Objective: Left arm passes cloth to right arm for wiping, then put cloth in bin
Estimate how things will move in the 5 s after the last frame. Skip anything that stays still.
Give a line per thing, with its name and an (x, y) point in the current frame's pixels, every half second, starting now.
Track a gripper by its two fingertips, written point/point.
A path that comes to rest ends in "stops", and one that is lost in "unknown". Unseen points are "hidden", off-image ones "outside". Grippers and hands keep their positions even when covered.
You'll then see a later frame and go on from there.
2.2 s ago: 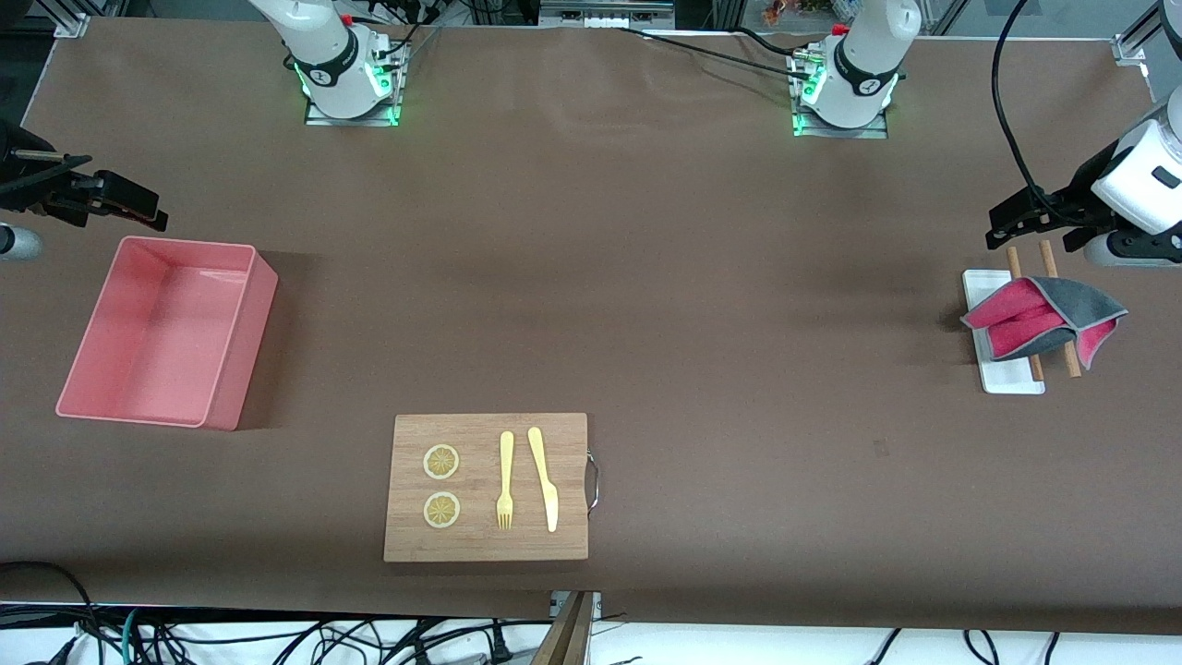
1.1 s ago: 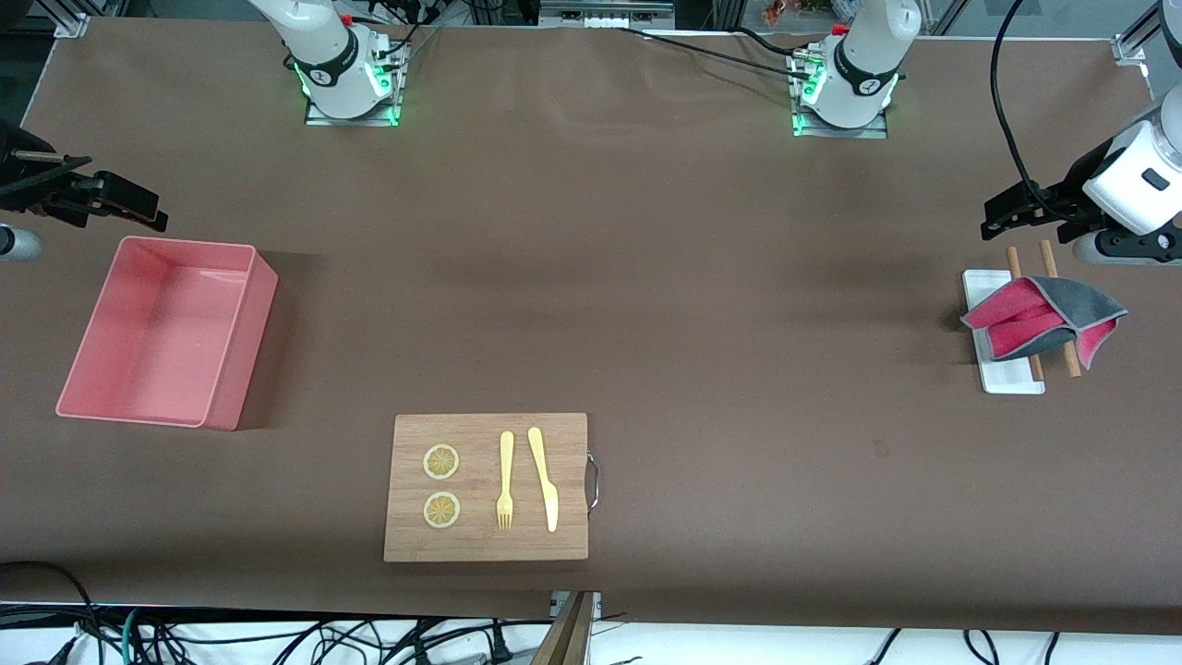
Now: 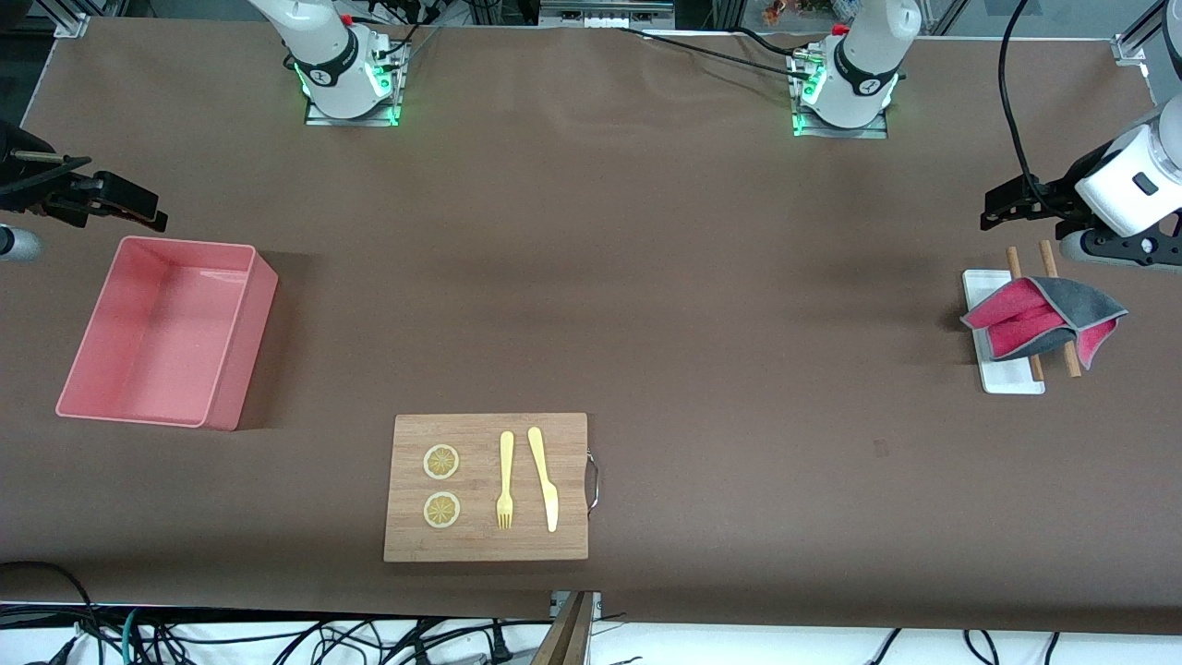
grey and pink cloth: (1043, 318) (1043, 318) (1043, 318) (1043, 318) (1043, 318) (1041, 318) (1039, 318) (1037, 318) (1039, 318) (1044, 318) (1014, 320)
robot's left gripper: (984, 223)/(1053, 231) (1032, 220)/(1096, 239) (1079, 276)/(1133, 310) (1076, 294)/(1108, 337) (1076, 301)/(1098, 334) (1073, 305)/(1090, 331) (1073, 308)/(1087, 329) (1076, 314)/(1081, 323) (1081, 319)/(1081, 320) (1099, 311)/(1100, 312) (1063, 292)/(1064, 293)

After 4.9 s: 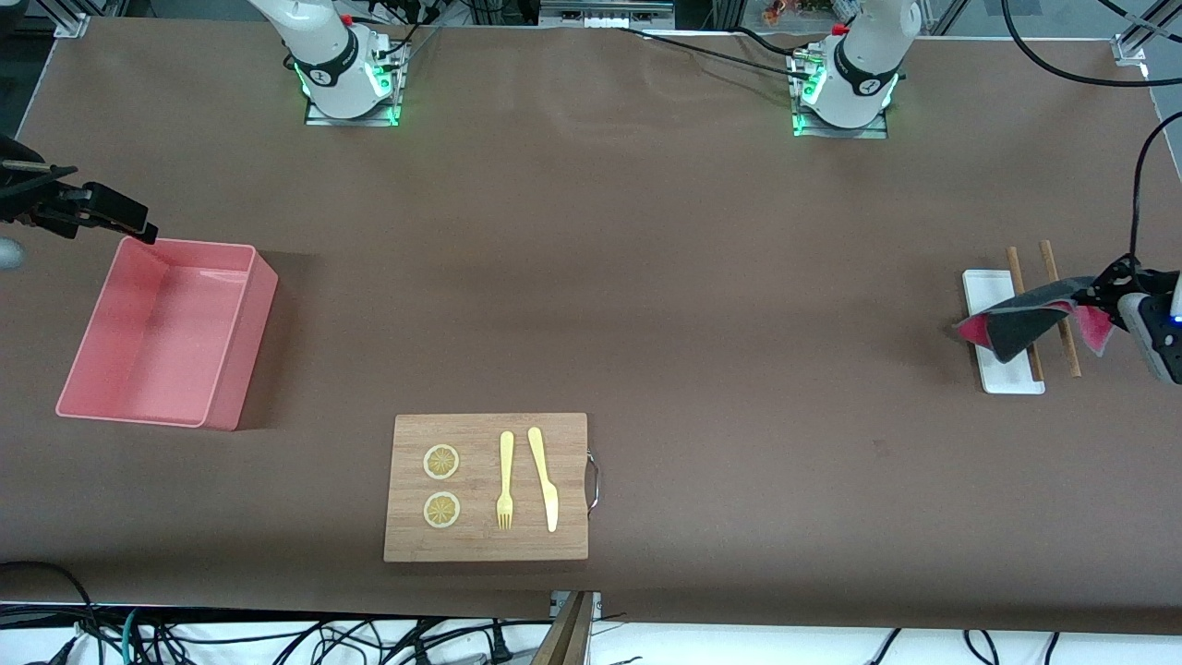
grey and pink cloth: (1038, 320) (936, 320) (824, 309) (723, 302) (622, 294) (584, 285) (572, 275) stops
robot's left gripper: (1079, 297)/(1079, 298) (983, 288)/(984, 289) (853, 279)/(854, 280) (720, 285)/(722, 285) (618, 251)/(619, 252) (575, 222)/(576, 223) (577, 224)/(578, 225) stops
robot's right gripper: (78, 232)/(150, 237) (107, 255)/(175, 260) (189, 287)/(243, 306) (339, 309)/(377, 347) (454, 324)/(476, 373) (515, 317)/(533, 367) (537, 301)/(556, 351) (494, 289)/(517, 339) (515, 276)/(540, 323) (546, 271)/(561, 299) (558, 283)/(558, 284)

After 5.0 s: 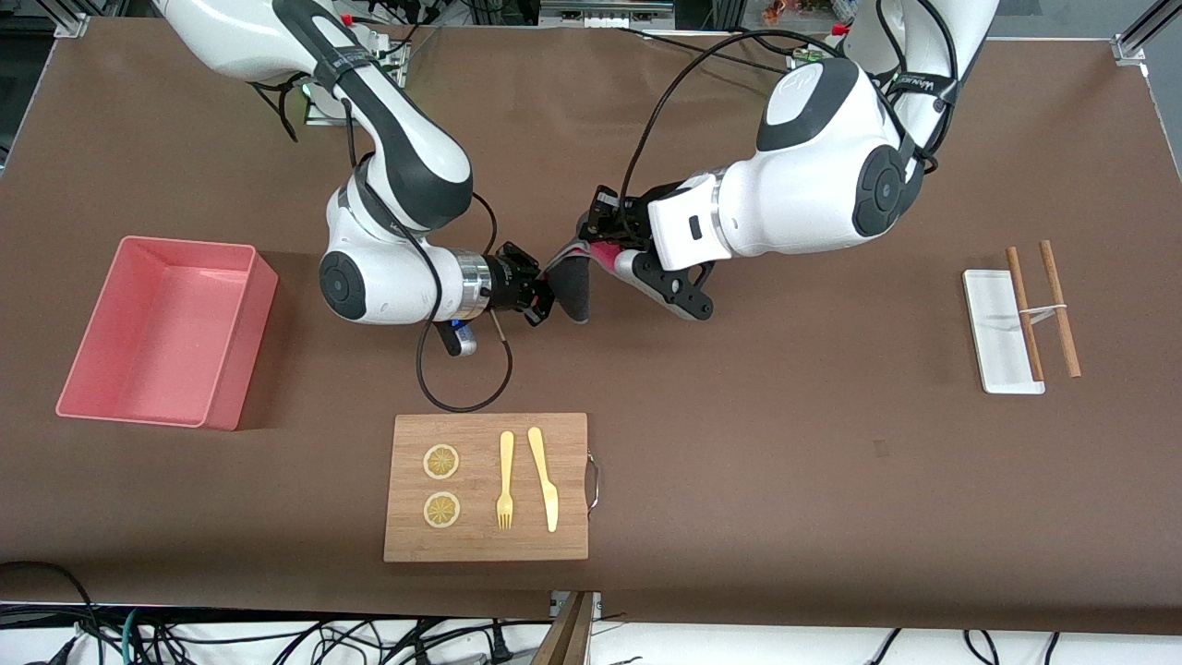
grey and pink cloth: (574, 277) (579, 288) (584, 300) (588, 311) (565, 316) (512, 324) (415, 327) (349, 325) (345, 326) (383, 331) (460, 347)
robot's left gripper: (584, 230)/(584, 231) (583, 230)/(585, 231) (599, 228)/(634, 252) (840, 254)/(870, 271) (959, 238)/(974, 248) (953, 237)/(963, 249) (934, 237)/(951, 247) (900, 241)/(957, 255) (934, 277)/(1004, 285) (959, 253)/(1032, 256) (962, 251)/(1036, 253)
robot's right gripper: (557, 282)/(559, 284) (557, 284)/(558, 285) (555, 286)/(555, 286) (581, 277)/(582, 278) (560, 295)/(561, 296) (463, 324)/(464, 325) (352, 327)/(353, 327) (272, 328)/(273, 329) (305, 336)/(306, 336) (392, 343)/(393, 344) (478, 341)/(478, 342)

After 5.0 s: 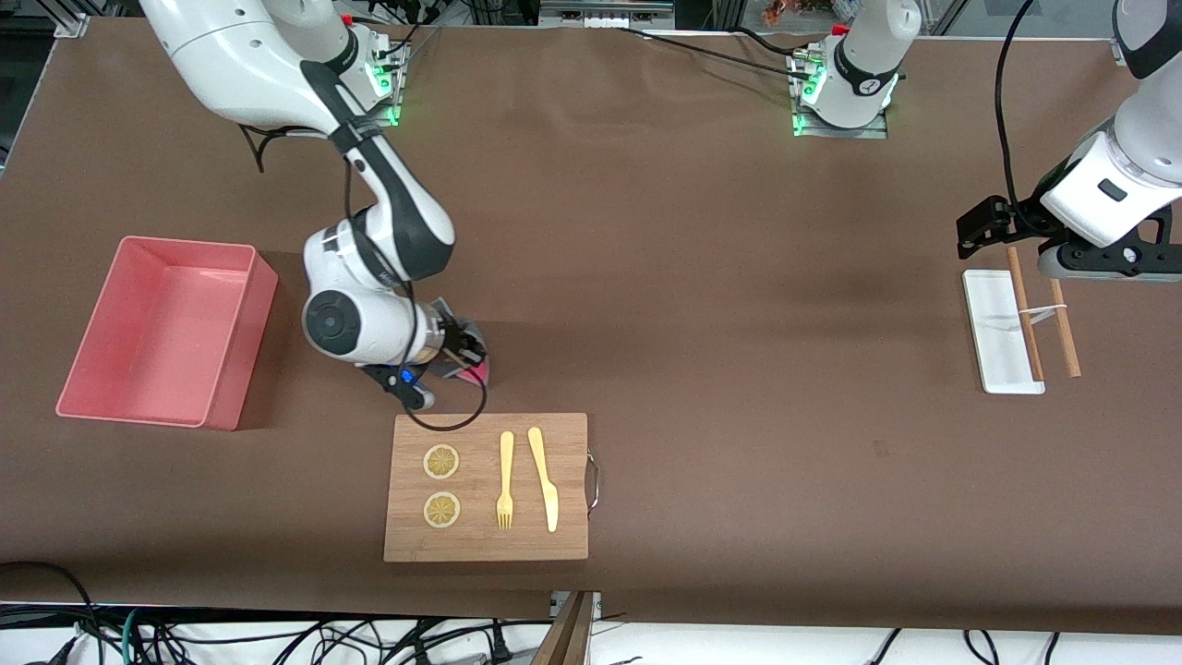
grey and pink cloth: (454, 345) (507, 353) (501, 348) (444, 342) (372, 339) (309, 332) (190, 293) (70, 252) (145, 301) (184, 325) (184, 328)
robot's right gripper: (470, 341)/(471, 342) (529, 343)/(529, 344) (507, 338)/(508, 339) (402, 335)/(403, 336) (314, 339)/(315, 339) (271, 321)/(272, 321) (134, 244)/(135, 244) (27, 232)/(29, 232) (112, 285)/(113, 285) (170, 323)/(171, 322) (159, 330)/(177, 329)

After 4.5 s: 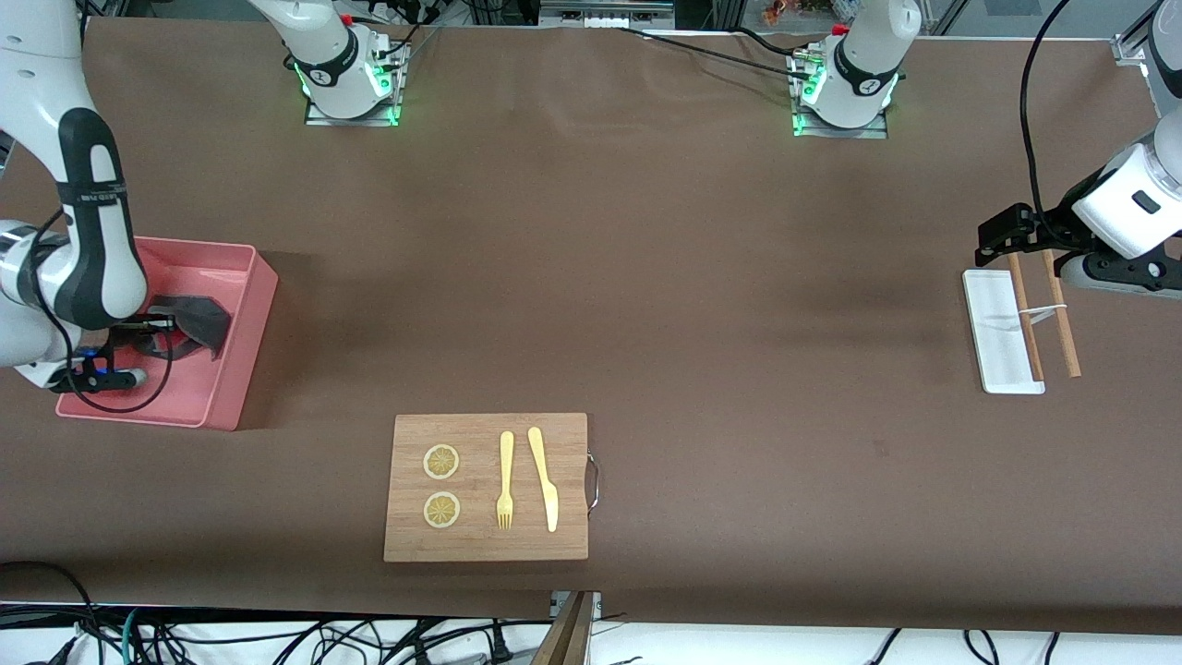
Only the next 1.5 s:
robot's right gripper: (171, 323)/(172, 323) (158, 329)/(177, 328) (73, 293)/(132, 288) (58, 248)/(130, 233)

